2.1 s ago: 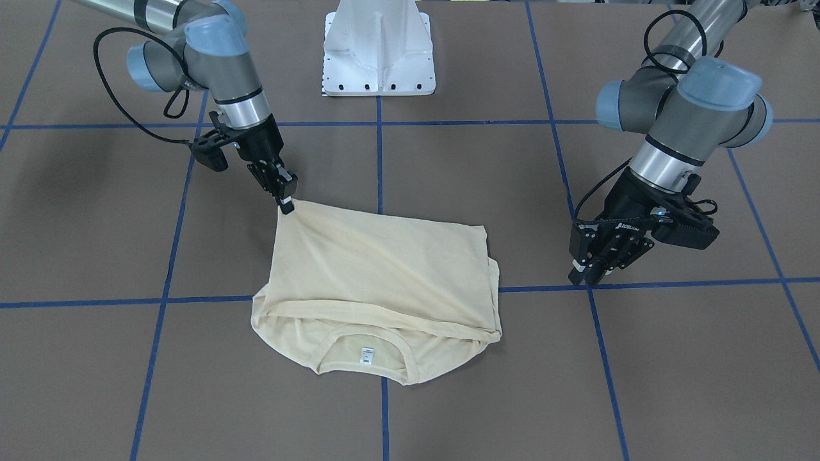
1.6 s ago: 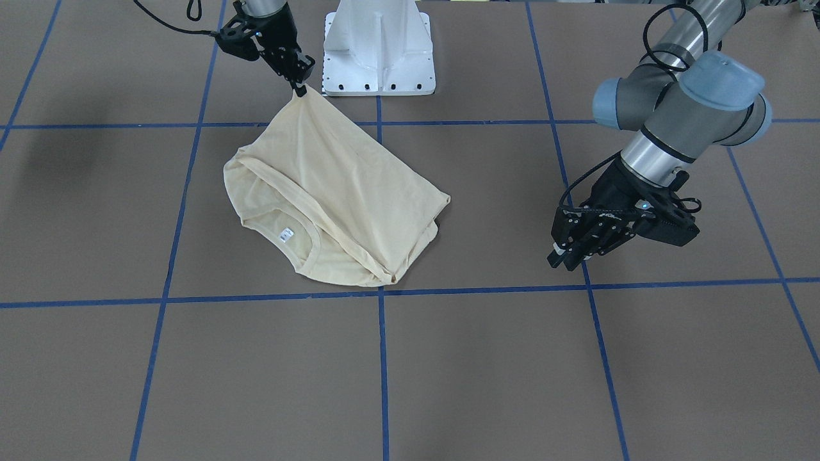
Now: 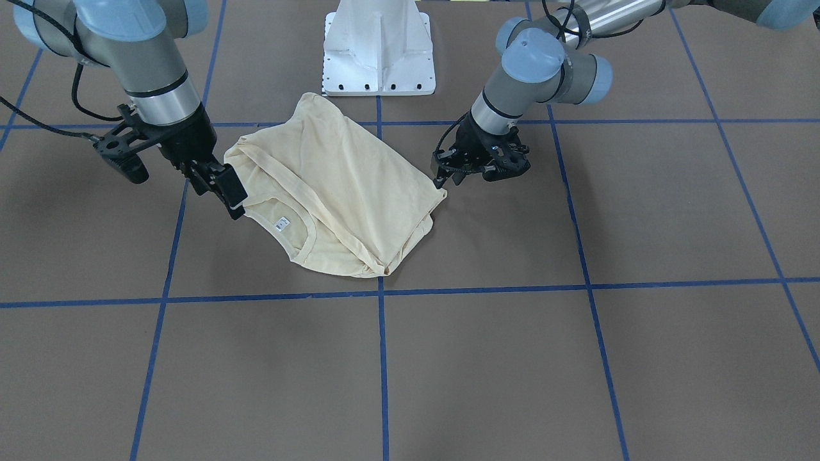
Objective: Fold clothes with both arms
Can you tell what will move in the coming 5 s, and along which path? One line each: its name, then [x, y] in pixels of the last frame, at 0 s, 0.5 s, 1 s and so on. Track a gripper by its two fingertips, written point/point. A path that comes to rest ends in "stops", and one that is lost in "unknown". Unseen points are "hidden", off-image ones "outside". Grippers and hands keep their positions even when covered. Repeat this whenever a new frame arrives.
cream T-shirt: [332, 192] [332, 192] [332, 192] [333, 193] [338, 196] [383, 234] [412, 262] [419, 273] stops
robot's left gripper: [453, 184]/[435, 187] [449, 191]/[431, 194] [447, 195]/[430, 199] [446, 196]/[433, 200] [445, 205]/[445, 205] [485, 298]/[485, 298] [513, 380]/[505, 381] [593, 358]/[566, 356] [641, 336]/[615, 332] [648, 332]/[622, 329] [652, 329]/[627, 327]
robot's right gripper: [239, 216]/[206, 194] [228, 236]/[195, 213] [229, 242]/[196, 220] [228, 244]/[196, 221] [228, 244]/[196, 221] [229, 244]/[197, 221] [255, 240]/[221, 218] [343, 202]/[306, 189] [404, 173]/[368, 173] [402, 161]/[386, 167] [403, 163]/[392, 167]

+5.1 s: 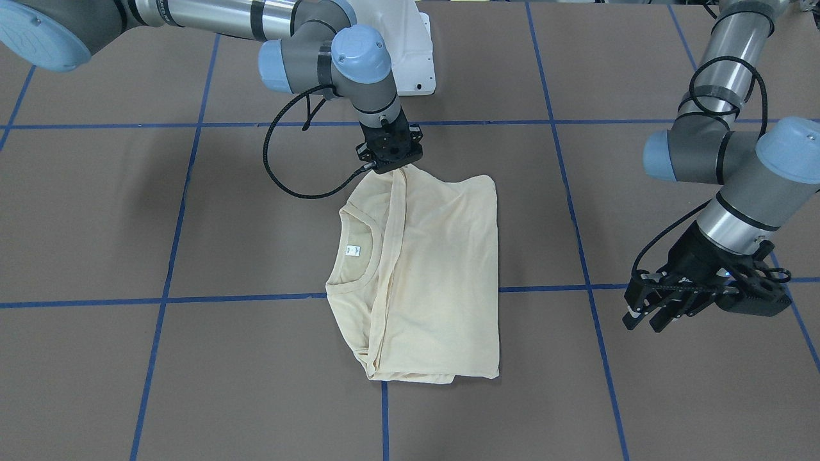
robot's left gripper: [652, 329]/[627, 327] [652, 329]/[626, 326] [651, 328]/[625, 325] [649, 327]/[623, 324] [648, 326]/[622, 324] [647, 326]/[620, 324] [646, 326]/[620, 323] [646, 326]/[619, 323] [645, 326]/[619, 323] [645, 325]/[618, 322] [598, 292]/[574, 291]
robot's right gripper: [400, 164]/[394, 166] [383, 164]/[382, 164] [373, 156]/[372, 156] [374, 153]/[369, 154] [384, 161]/[359, 155] [381, 174]/[359, 157] [382, 177]/[359, 160] [383, 186]/[362, 170] [379, 186]/[366, 176] [373, 180]/[372, 179] [363, 173]/[362, 173]

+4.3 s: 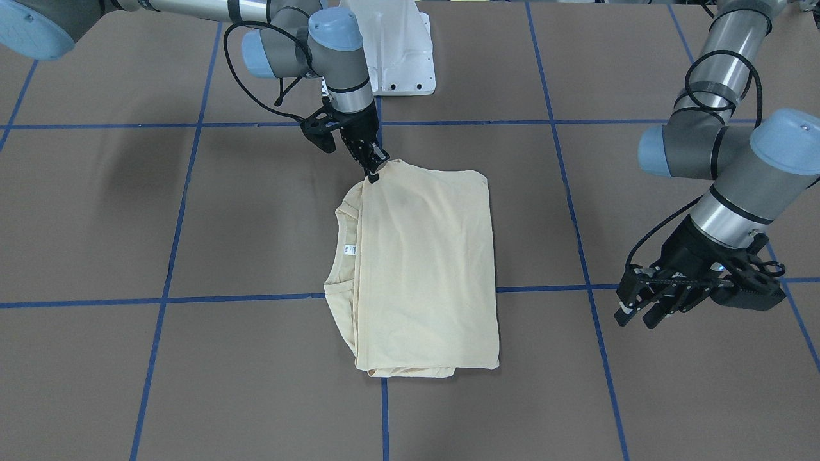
cream T-shirt: [416, 269] [413, 266] [410, 262] [408, 260] [406, 258] [405, 256] [405, 256] [404, 255] [404, 252] [401, 233] [399, 214]
robot's left gripper: [645, 326]/[619, 323] [635, 319]/[609, 318] [536, 231]/[515, 230] [474, 171]/[457, 171] [464, 161]/[449, 162] [464, 162]/[450, 164] [464, 165]/[451, 167] [457, 165]/[456, 166] [452, 151]/[451, 151] [453, 104]/[453, 104] [460, 120]/[460, 120]
robot's right gripper: [374, 182]/[372, 180] [367, 177]/[367, 176] [360, 171]/[360, 170] [349, 167]/[349, 166] [350, 165]/[349, 165] [350, 165]/[349, 164] [350, 164]/[349, 164] [351, 163]/[350, 163] [351, 162]/[350, 162] [340, 122]/[340, 122] [342, 135]/[341, 134]

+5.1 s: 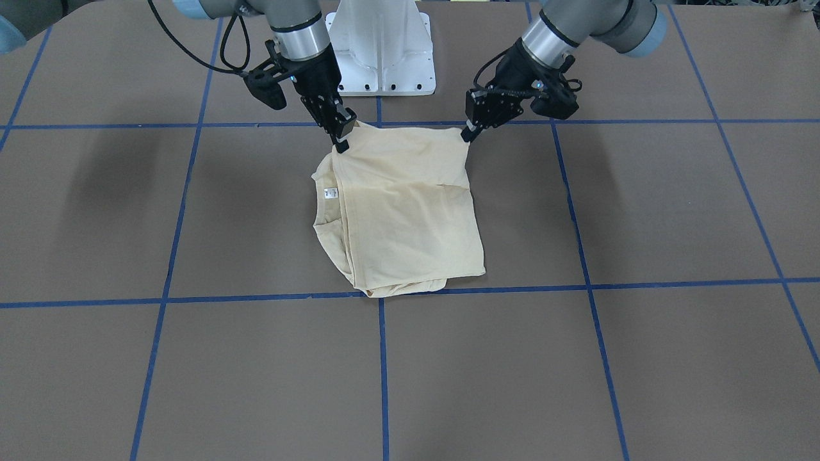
cream T-shirt: [398, 210] [399, 226] [400, 241] [401, 250] stops
robot's left gripper: [463, 144]/[463, 144] [474, 231]/[474, 231] [517, 308]/[504, 310] [561, 320]/[523, 323] [657, 315]/[611, 305] outside/[775, 266] outside outside outside outside outside
robot's right gripper: [343, 152]/[343, 151] [348, 216]/[347, 215] [347, 310]/[338, 305] [310, 365]/[271, 342] [164, 374]/[111, 361] outside outside outside outside outside outside

